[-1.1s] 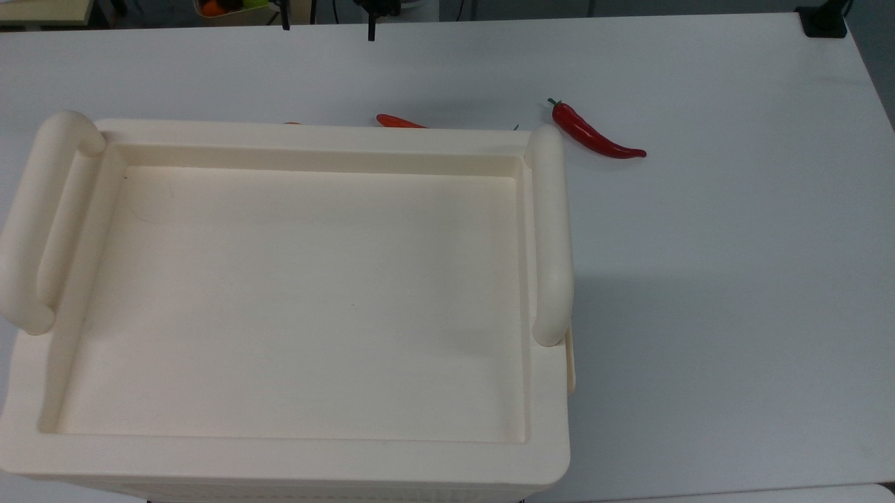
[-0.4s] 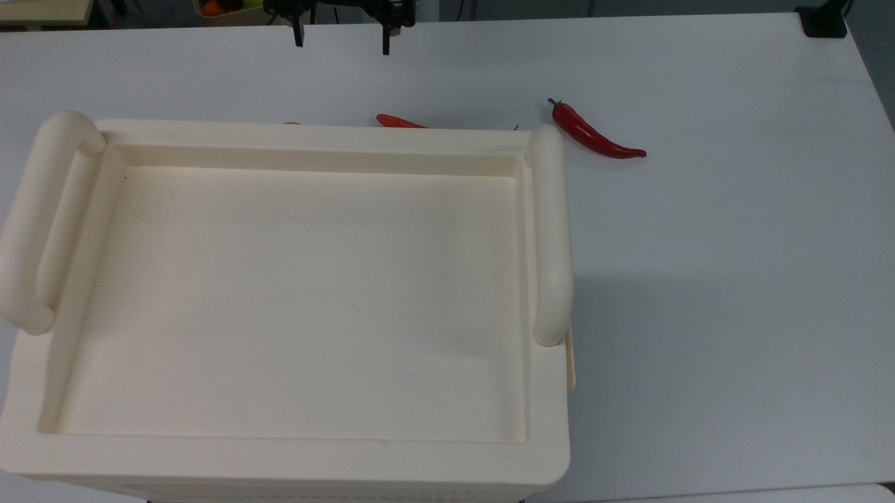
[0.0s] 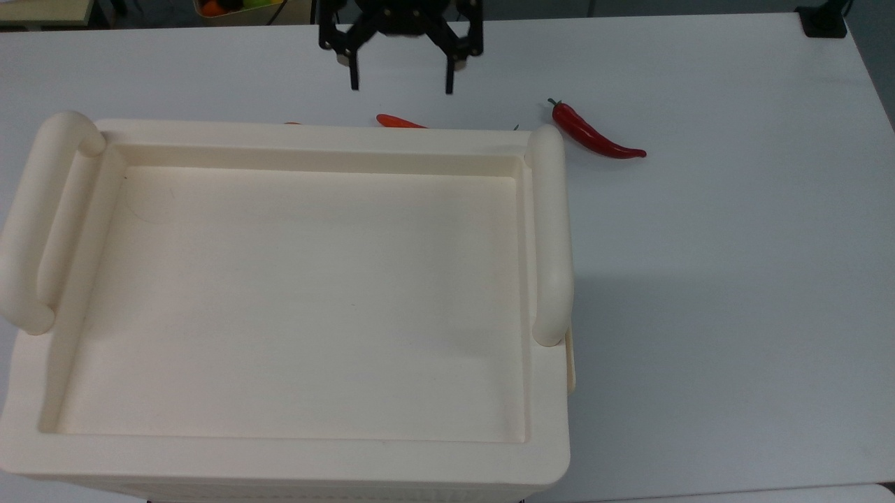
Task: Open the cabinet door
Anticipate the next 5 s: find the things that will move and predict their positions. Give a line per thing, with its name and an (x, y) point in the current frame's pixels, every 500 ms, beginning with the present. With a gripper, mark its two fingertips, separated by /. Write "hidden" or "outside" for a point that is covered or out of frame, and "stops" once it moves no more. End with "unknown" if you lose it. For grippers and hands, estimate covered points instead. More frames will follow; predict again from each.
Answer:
cream cabinet door: hidden hidden hidden hidden hidden (332, 187) (330, 178) (328, 172) (317, 155) (276, 110) (224, 91)
gripper: (364, 89)/(448, 92) (405, 161)/(496, 161) (432, 196)/(499, 196) (455, 199)/(477, 199) (459, 192)/(474, 192) (438, 147)/(469, 148) (383, 77)/(478, 84) (400, 81)/(508, 83) (404, 118)/(502, 120) (350, 49)/(442, 54) (348, 68)/(428, 73)

